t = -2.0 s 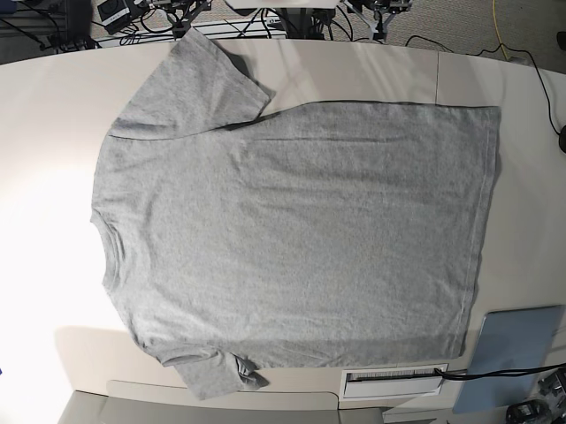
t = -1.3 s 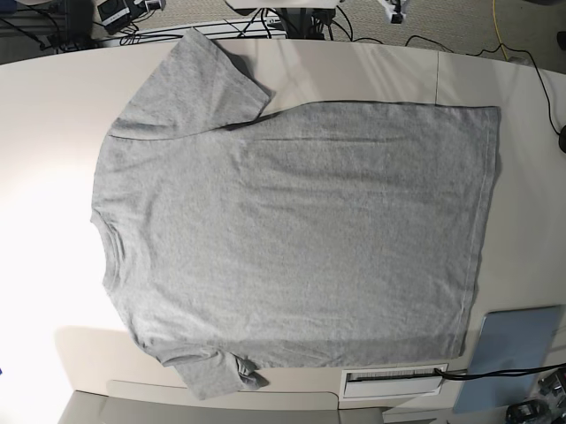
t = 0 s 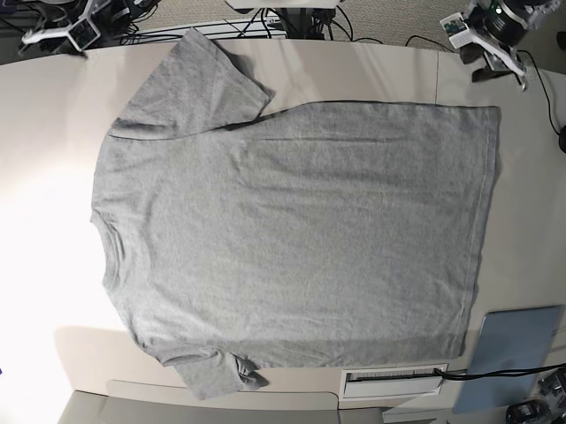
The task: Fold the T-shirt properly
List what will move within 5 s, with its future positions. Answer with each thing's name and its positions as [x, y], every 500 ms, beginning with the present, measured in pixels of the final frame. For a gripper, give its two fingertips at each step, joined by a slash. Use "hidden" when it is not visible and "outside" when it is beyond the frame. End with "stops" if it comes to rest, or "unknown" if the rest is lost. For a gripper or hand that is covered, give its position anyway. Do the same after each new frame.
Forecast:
grey T-shirt: [284, 226] [284, 226] [284, 226] [284, 227] [284, 227] [284, 227] [284, 227] [284, 228] [282, 224] [269, 207] [269, 183]
robot's left gripper: [473, 82]/[463, 63] [489, 126]/[477, 100] [473, 138]/[463, 113] [485, 138]/[478, 118] [477, 119]/[477, 116] [477, 118]/[476, 116] [477, 118]/[476, 116] [477, 118]/[476, 116] [477, 117]/[476, 115] [475, 107]/[474, 105] [482, 55]/[482, 53]
robot's right gripper: [105, 29]/[85, 44] [97, 41]/[77, 57] [89, 41]/[69, 57] [88, 44]/[69, 61] [91, 63]/[80, 84] [130, 68]/[124, 89] [149, 71]/[144, 91] [156, 87]/[152, 107] [163, 102]/[163, 105] [134, 76]/[134, 78] [123, 50]/[122, 52]

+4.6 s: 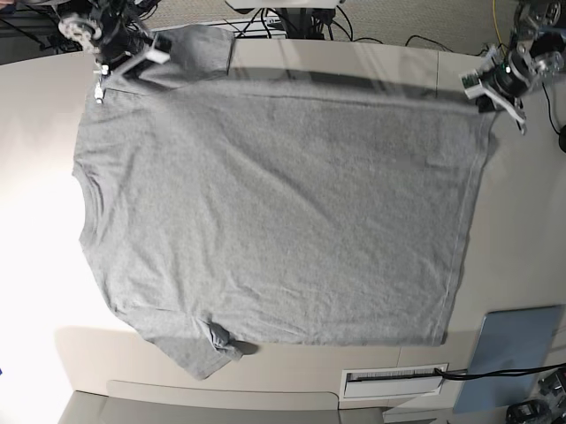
grey T-shirt: [267, 203] [270, 178] [274, 192] [279, 210] [278, 220] [277, 220] [276, 220] [276, 219] [276, 219] [275, 206] [274, 190]
robot's left gripper: [473, 100]/[472, 97] [488, 56]/[487, 54] [492, 105]/[491, 103] [491, 144]/[489, 142] [472, 169]/[471, 167] [485, 196]/[483, 194] [489, 212]/[487, 211] [495, 217]/[480, 203] [476, 181]/[475, 180] [444, 168]/[443, 168] [445, 127]/[444, 127]
robot's right gripper: [129, 71]/[128, 73] [124, 49]/[124, 51] [112, 109]/[111, 111] [112, 161]/[111, 162] [111, 180]/[110, 182] [128, 181]/[127, 183] [127, 181]/[126, 182] [128, 176]/[122, 186] [117, 167]/[117, 168] [122, 145]/[121, 146] [123, 108]/[122, 109]

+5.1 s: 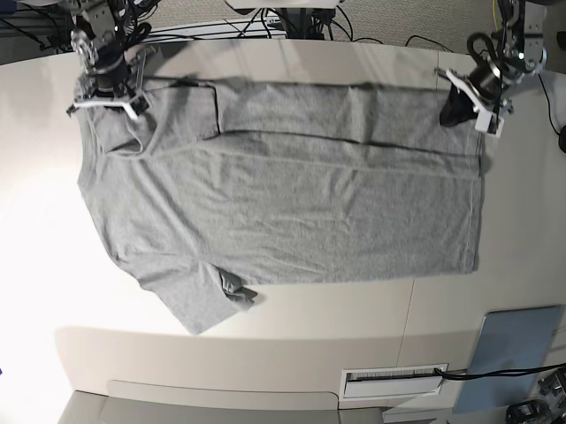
grey T-shirt: [273, 186] [273, 172] [273, 157] [273, 155] [273, 155] [273, 155] [273, 155] [273, 155] [273, 155] [274, 149] [275, 143]
robot's left gripper: [443, 118]/[442, 118] [453, 90]/[452, 89] [448, 90]/[447, 90] [481, 150]/[459, 139] [496, 238]/[471, 238] [481, 240]/[459, 242] [460, 236]/[459, 236] [461, 234]/[460, 234] [462, 234]/[460, 234] [464, 235]/[463, 235] [485, 244]/[484, 244]
robot's right gripper: [122, 98]/[122, 99] [115, 72]/[115, 73] [110, 72]/[109, 73] [105, 124]/[95, 130] [124, 177]/[100, 186] [124, 172]/[101, 181] [125, 182]/[101, 191] [128, 232]/[107, 237] [138, 239]/[119, 242] [133, 239]/[131, 239] [111, 244]/[110, 245]

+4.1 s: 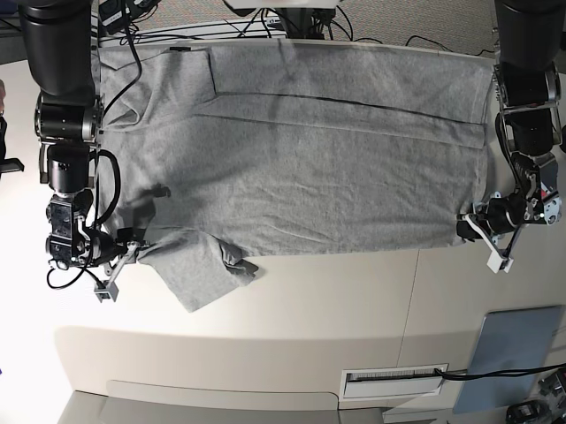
grey T-shirt: [273, 155] [274, 148] [275, 141] [278, 131] [283, 111] stops
robot's left gripper: [462, 234]/[461, 234] [471, 239]/[470, 239] [482, 239]/[482, 239] [493, 198]/[492, 198] [515, 157]/[514, 157] [513, 158]/[512, 158] [495, 149]/[494, 149] [500, 156]/[486, 153] [485, 173]/[470, 166] [473, 147]/[458, 141] [469, 144]/[454, 138]
robot's right gripper: [139, 239]/[121, 241] [134, 241]/[133, 241] [104, 238]/[103, 238] [83, 175]/[82, 175] [96, 123]/[94, 123] [93, 121]/[91, 121] [99, 114]/[98, 114] [120, 111]/[102, 121] [131, 169]/[112, 173] [170, 183]/[152, 186] [159, 186]/[157, 186]

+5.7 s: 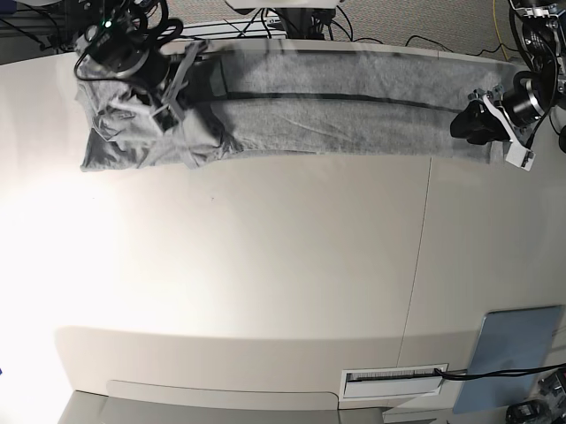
grey T-shirt: [286, 106] [286, 105] [286, 105] [286, 105] [286, 105] [286, 105] [286, 105] [286, 105] [287, 105] [287, 105] [300, 106]
robot's left gripper: [469, 144]/[454, 138] [469, 144]/[454, 138] [469, 144]/[454, 139] [469, 144]/[454, 139] [469, 144]/[455, 139] [492, 149]/[471, 144] [498, 134]/[479, 135] [503, 131]/[486, 131] [513, 130]/[495, 132] [493, 129]/[476, 130] [499, 130]/[496, 130]
robot's right gripper: [192, 99]/[190, 100] [215, 73]/[213, 75] [238, 57]/[222, 78] [157, 140]/[149, 143] [173, 138]/[163, 142] [175, 136]/[165, 139] [175, 132]/[165, 135] [173, 129]/[164, 132] [173, 127]/[164, 130] stops

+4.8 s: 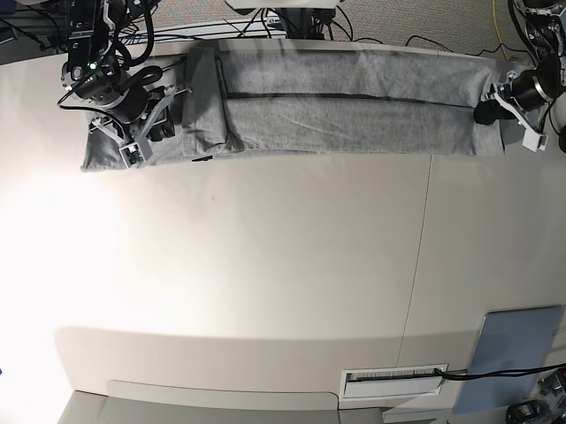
grey T-shirt: [287, 105] [320, 108] [294, 106] [275, 105] [272, 105] [270, 105] [270, 105] [271, 105] [272, 105] [247, 105] [235, 105]
robot's left gripper: [482, 123]/[480, 123] [510, 137]/[507, 137] [410, 127]/[407, 127] [323, 119]/[320, 117] [302, 122]/[298, 120] [306, 129]/[281, 111] [363, 155]/[338, 139] [364, 154]/[338, 138] [367, 153]/[341, 137] [367, 153]/[341, 137] [373, 139]/[346, 124]
robot's right gripper: [175, 123]/[166, 127] [170, 124]/[161, 128] [128, 135]/[119, 137] [129, 134]/[119, 136] [129, 131]/[119, 133] [133, 128]/[116, 131] [113, 108]/[96, 109] [136, 107]/[123, 106] [172, 102]/[160, 104] [162, 101]/[159, 101] [123, 124]/[120, 125]

